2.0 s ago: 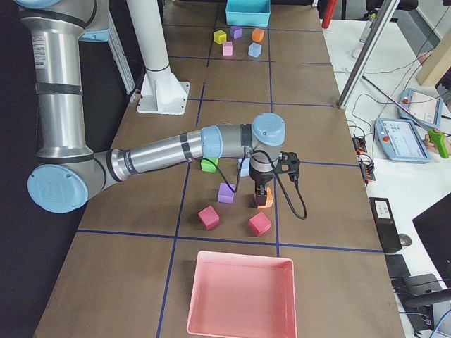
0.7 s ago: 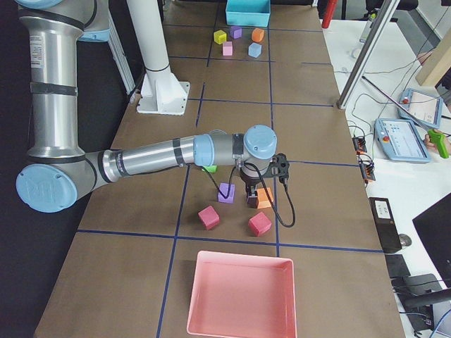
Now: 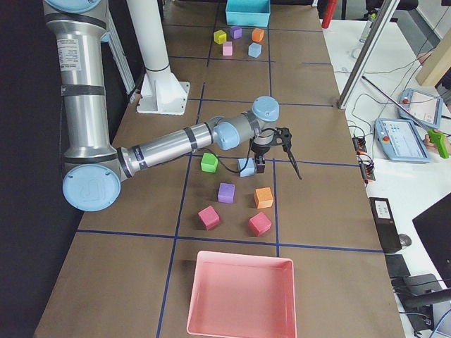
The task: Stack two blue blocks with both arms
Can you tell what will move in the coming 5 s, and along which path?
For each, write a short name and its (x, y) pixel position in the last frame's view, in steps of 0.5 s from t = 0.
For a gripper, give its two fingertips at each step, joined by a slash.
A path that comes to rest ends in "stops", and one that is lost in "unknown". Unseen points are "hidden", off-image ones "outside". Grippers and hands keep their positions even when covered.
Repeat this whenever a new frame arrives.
light blue block: (246, 167) (246, 167) (246, 167) (246, 167) (246, 165) (246, 152) (247, 131) (248, 110) (248, 99) stops
robot's left gripper: outside outside outside outside outside outside outside outside outside outside (256, 1)/(252, 4)
robot's right gripper: (256, 153)/(258, 173) (254, 150)/(256, 167) (250, 153)/(253, 169) (246, 158)/(250, 173) (244, 163)/(246, 173) (249, 137)/(250, 146) (252, 104)/(251, 112) (251, 98)/(249, 105) (248, 96)/(246, 102) (245, 95)/(244, 102) (247, 78)/(245, 91)

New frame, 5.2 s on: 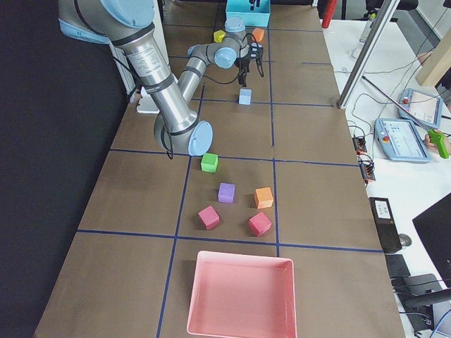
light blue block: (255, 50) (255, 50) (255, 50) (255, 50) (255, 50) (255, 50) (255, 50) (253, 55) (251, 60) hidden hidden
robot's left gripper: (257, 6)/(252, 9) (261, 25)/(253, 30) (262, 33)/(254, 39) (263, 40)/(255, 46) (259, 44)/(252, 50) (257, 46)/(250, 52) (256, 48)/(250, 53) (257, 48)/(253, 52) (252, 59)/(250, 63) (239, 75)/(237, 80) (242, 83)/(240, 89)
robot's right gripper: (247, 73)/(244, 87) (248, 82)/(244, 97) (250, 88)/(245, 103) (250, 92)/(246, 106) (250, 93)/(246, 107) (249, 93)/(245, 108) (249, 94)/(244, 109) (248, 94)/(244, 108) (247, 97)/(242, 111) (247, 100)/(243, 115) (247, 103)/(242, 117)

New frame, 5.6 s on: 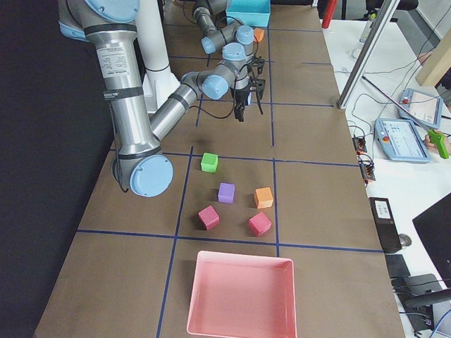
robot's left gripper: (245, 87)/(243, 93) (245, 87)/(243, 93) (246, 83)/(243, 93) (249, 61)/(247, 70) (258, 31)/(254, 39) (269, 3)/(263, 9) outside outside outside outside outside/(257, 1)
robot's right gripper: (245, 107)/(241, 122) (245, 109)/(241, 124) (245, 110)/(241, 125) (246, 110)/(242, 125) (252, 114)/(249, 131) (260, 143)/(259, 164) (255, 189)/(257, 213) (252, 195)/(255, 219) (251, 195)/(254, 219) (251, 192)/(254, 216) (252, 191)/(255, 216)

